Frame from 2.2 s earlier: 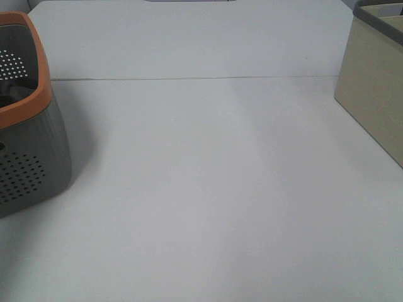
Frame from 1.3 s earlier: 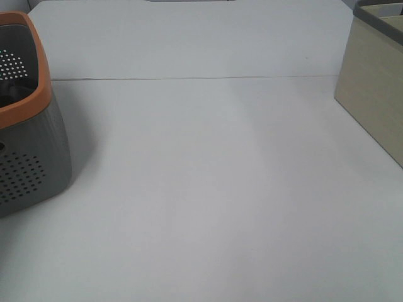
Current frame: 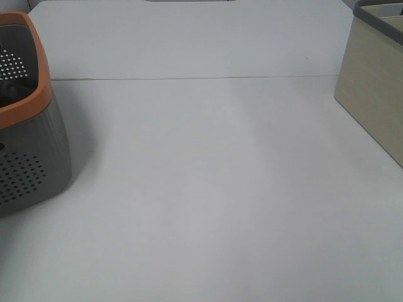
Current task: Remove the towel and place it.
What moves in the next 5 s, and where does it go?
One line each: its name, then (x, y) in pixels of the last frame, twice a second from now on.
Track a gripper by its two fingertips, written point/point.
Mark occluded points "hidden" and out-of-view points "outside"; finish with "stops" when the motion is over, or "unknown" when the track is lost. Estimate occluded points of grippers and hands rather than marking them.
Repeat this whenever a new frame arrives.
dark grey towel: (13, 93) (13, 93) (13, 92) (13, 85) (13, 73) (18, 59) (34, 49) (55, 40) (137, 50) (211, 54) (204, 58)
right gripper: outside outside outside outside outside outside outside outside outside (350, 89)/(350, 75) (281, 75)/(285, 61)

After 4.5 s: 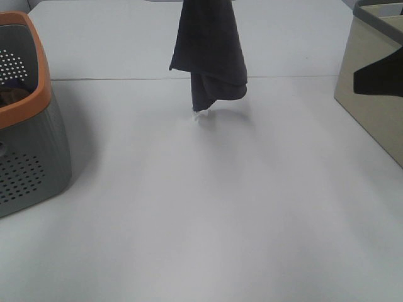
dark grey towel: (211, 53) (205, 57) (198, 62) (194, 65) (195, 66) (196, 67) (198, 67) (209, 68) (216, 70) stops
right gripper: (355, 90)/(355, 75) (285, 76)/(290, 62) (216, 61)/(225, 48) (164, 55)/(180, 46) (146, 67)/(175, 68) (135, 69)/(172, 81) (157, 48)/(181, 67) (179, 53)/(195, 66) (191, 54)/(203, 63) (195, 66)/(204, 71) (196, 82)/(204, 86)

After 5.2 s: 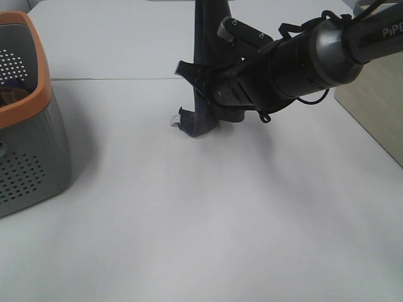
dark grey towel: (213, 70) (206, 74) (199, 78) (219, 73) (242, 67) (255, 53) (249, 48) (219, 48) (212, 43) (209, 70) (212, 99)
left gripper: outside outside outside outside outside outside outside outside outside (164, 48)/(168, 49) (158, 82)/(162, 83)
right gripper: (196, 88)/(204, 92) (198, 106)/(203, 106) (200, 125)/(203, 120) (245, 98)/(245, 93) (296, 65)/(293, 60) outside outside outside (264, 7)/(268, 8) (277, 69)/(281, 70) (295, 123)/(299, 124)

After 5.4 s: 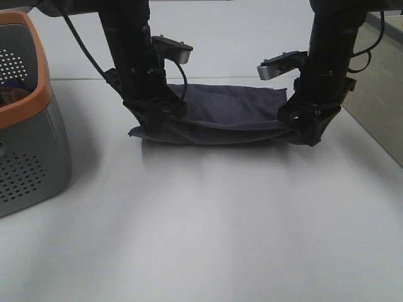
dark grey towel: (217, 116) (219, 133) (223, 141) (228, 145) (231, 161) (231, 167) stops
left gripper: (149, 133)/(153, 134) (147, 171)/(151, 172) (152, 184)/(156, 185) (155, 187)/(159, 188) (148, 184)/(176, 197) (115, 146)/(163, 162) (67, 88)/(124, 95) outside outside outside outside
right gripper: (309, 145)/(313, 145) (320, 162)/(324, 163) (317, 176)/(322, 177) (306, 185)/(333, 174) (313, 121)/(358, 115) outside outside outside outside outside outside

